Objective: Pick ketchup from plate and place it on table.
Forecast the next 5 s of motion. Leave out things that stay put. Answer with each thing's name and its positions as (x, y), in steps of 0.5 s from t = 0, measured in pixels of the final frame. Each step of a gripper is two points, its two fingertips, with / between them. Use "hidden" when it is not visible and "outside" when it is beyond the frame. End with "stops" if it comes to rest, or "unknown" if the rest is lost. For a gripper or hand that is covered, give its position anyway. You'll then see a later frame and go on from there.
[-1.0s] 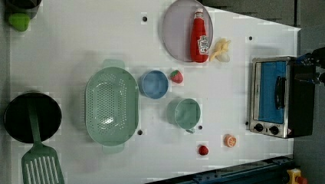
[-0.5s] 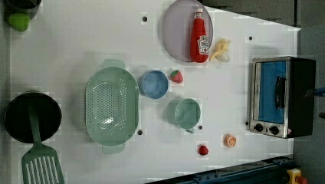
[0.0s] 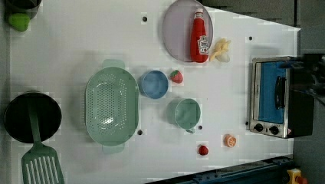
red ketchup bottle: (199, 37) (199, 37) (199, 37) (199, 37) (199, 37) (198, 36) (200, 36) (225, 38) (273, 38) (255, 63) (236, 88)
black robot gripper: (279, 66)/(293, 90) (229, 63)/(244, 78) (215, 56)/(229, 66) (200, 49)/(214, 54) (191, 44)/(206, 46) (186, 41)/(203, 42) (189, 40)/(202, 40) (213, 43)/(226, 43) (258, 39)/(271, 41) (241, 64)/(254, 65) (224, 89)/(237, 90)

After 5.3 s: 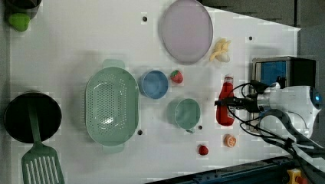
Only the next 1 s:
red ketchup bottle: (226, 102) (213, 105) (213, 105)
black robot gripper: (215, 103)/(227, 104) (212, 99)/(227, 105) (241, 88)/(257, 100)

